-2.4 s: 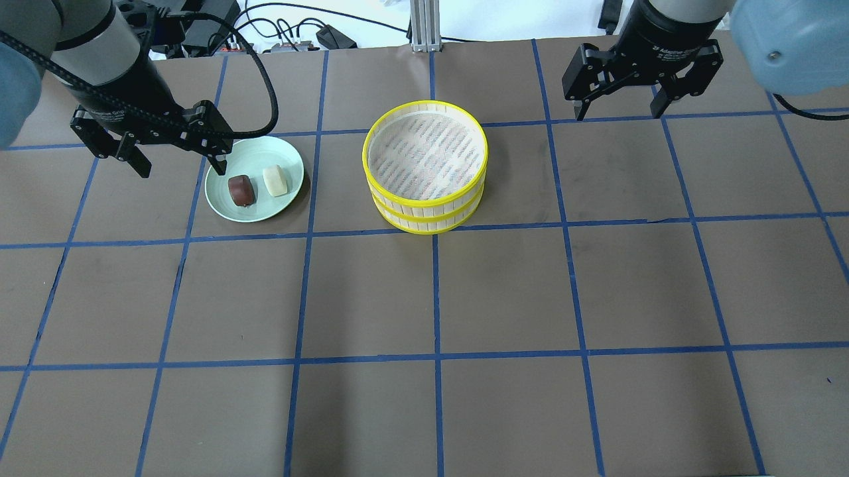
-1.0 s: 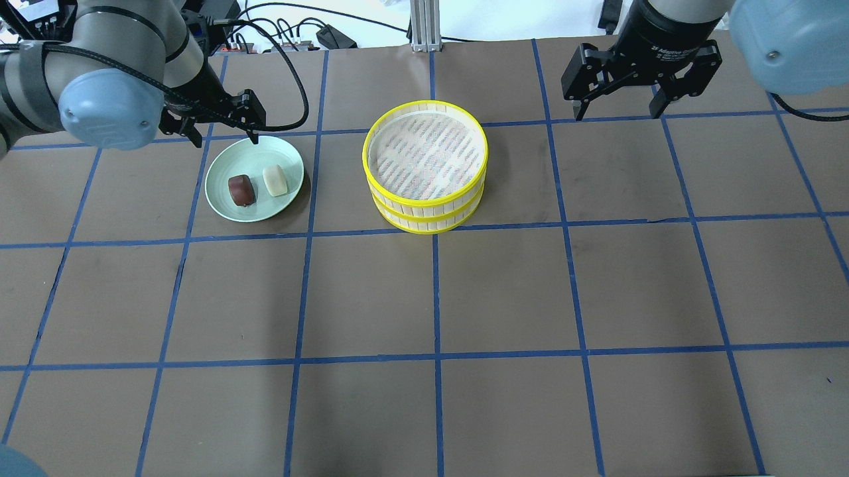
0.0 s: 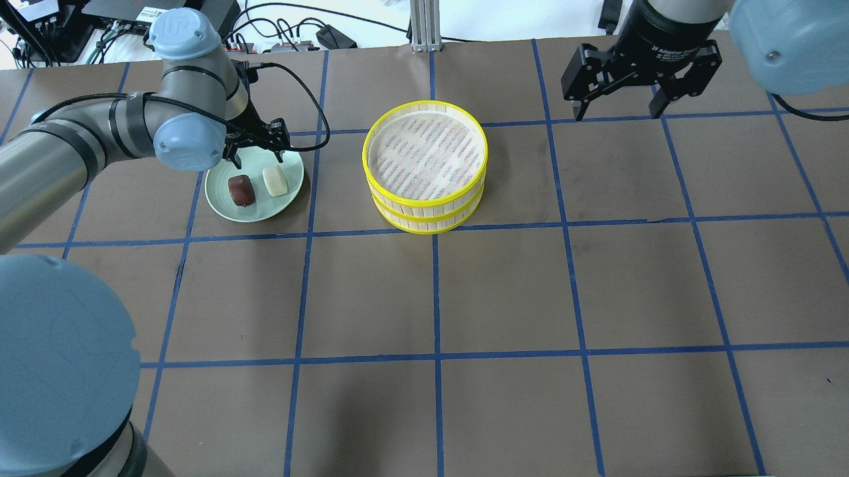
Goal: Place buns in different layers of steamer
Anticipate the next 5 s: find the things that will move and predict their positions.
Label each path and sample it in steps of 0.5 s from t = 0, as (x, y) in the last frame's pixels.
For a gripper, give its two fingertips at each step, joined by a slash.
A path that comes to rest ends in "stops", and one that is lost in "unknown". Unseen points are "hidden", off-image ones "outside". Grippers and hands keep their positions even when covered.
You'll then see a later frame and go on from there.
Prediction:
white bun: (275, 180) (275, 180) (275, 180) (275, 180) (275, 180) (272, 178) (262, 168) (240, 157) (221, 158) (215, 166) (216, 168)
robot's left gripper: (243, 165)/(281, 159) (251, 175)/(287, 169) (254, 178)/(290, 170) (255, 181)/(291, 173) (257, 183)/(291, 175) (261, 186)/(290, 179) (261, 167)/(268, 165) (242, 152)/(246, 152) (214, 157)/(219, 156) (213, 164)/(218, 163) (215, 166)/(220, 165)
robot's right gripper: (579, 114)/(649, 113) (579, 114)/(649, 113) (579, 115)/(649, 114) (579, 115)/(649, 114) (579, 115)/(649, 114) (577, 114)/(645, 114) (546, 102)/(607, 108) (493, 116)/(545, 125) (466, 134)/(515, 143) (461, 149)/(506, 157) (466, 155)/(501, 161)

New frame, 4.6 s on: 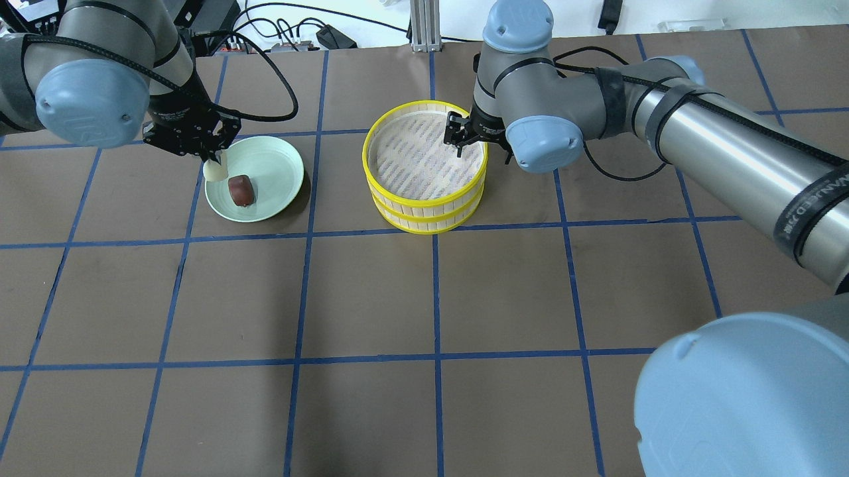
white bun: (215, 167) (216, 168) (216, 168) (232, 163) (281, 154) (356, 151) (398, 158) (406, 165) (419, 173) (434, 190) (436, 191)
yellow-rimmed steamer layer: (424, 159) (425, 159) (427, 158) (461, 145) (540, 138) (617, 142) (632, 145) (631, 145) (630, 146) (627, 142) (602, 137)
robot's left gripper: (214, 164)/(218, 164) (215, 166)/(220, 165) (215, 167)/(220, 166) (223, 160)/(228, 159) (276, 148)/(281, 147) (363, 147)/(367, 146) (404, 155)/(411, 155) (406, 162)/(432, 159) (398, 164)/(442, 157) (398, 155)/(444, 148) (323, 145)/(371, 139)
robot's right gripper: (461, 151)/(506, 158) (467, 156)/(500, 161) (484, 158)/(489, 158) (506, 144)/(511, 144) (611, 128)/(617, 128) (693, 130)/(699, 130) (699, 133)/(705, 132) (698, 133)/(704, 132) (697, 132)/(703, 132) (696, 132)/(702, 132) (673, 129)/(679, 130)

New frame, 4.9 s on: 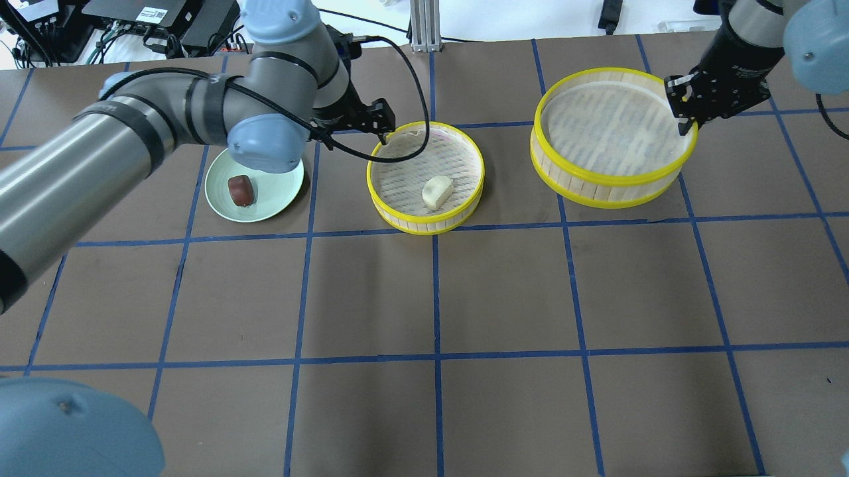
brown bun: (241, 189) (241, 189) (241, 189) (241, 189) (242, 189) (241, 187) (234, 176) (221, 165) (215, 161) (218, 162) (238, 156)
yellow-rimmed steamer layer: (614, 138) (523, 133) (450, 135) (433, 145) (421, 154) stops
robot's left gripper: (336, 146)/(384, 140) (237, 139)/(285, 135) (214, 171)/(259, 162) (223, 194)/(266, 184) (226, 196)/(268, 185) (239, 195)/(263, 188) (239, 181)/(247, 178) (221, 166)/(230, 163) (215, 159)/(222, 157) (217, 164)/(223, 162) (221, 164)/(227, 162)
robot's right gripper: (681, 130)/(687, 131) (593, 127)/(599, 128) (513, 139)/(518, 140) (481, 154)/(486, 156) (479, 161)/(484, 162) (480, 163)/(485, 164) (481, 163)/(485, 164) (481, 163)/(486, 164) (481, 164)/(486, 165) (478, 162)/(490, 166) (486, 139)/(513, 146)

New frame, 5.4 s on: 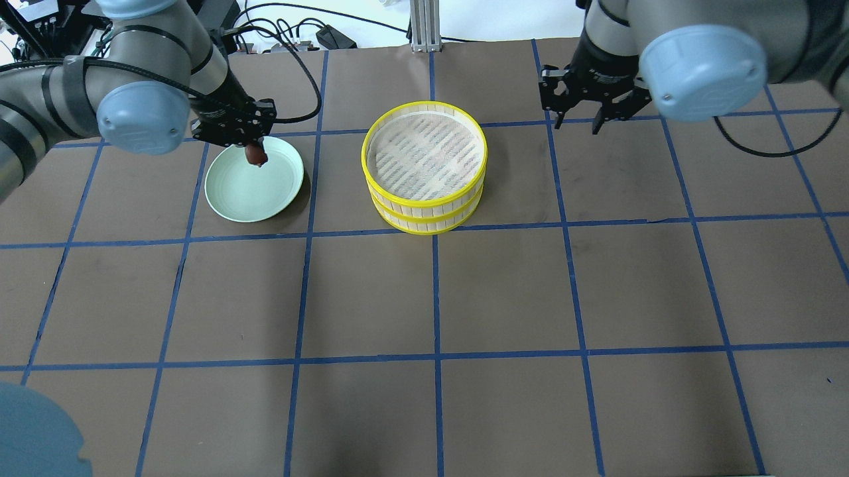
brown bun: (255, 151) (342, 125) (407, 133) (421, 147) (422, 150) (430, 150) (438, 151) stops
robot's left gripper: (256, 151)/(262, 149) (342, 121)/(348, 118) (418, 129)/(424, 127) (425, 146)/(440, 140) (410, 152)/(452, 135) (418, 150)/(461, 130) (346, 155)/(395, 141) (236, 155)/(289, 140) (157, 178)/(222, 169) stops
robot's right gripper: (559, 123)/(593, 128) (608, 125)/(653, 127) (601, 124)/(664, 127) (597, 123)/(670, 125) (597, 124)/(670, 127) (597, 125)/(669, 128) (593, 121)/(665, 125) stops

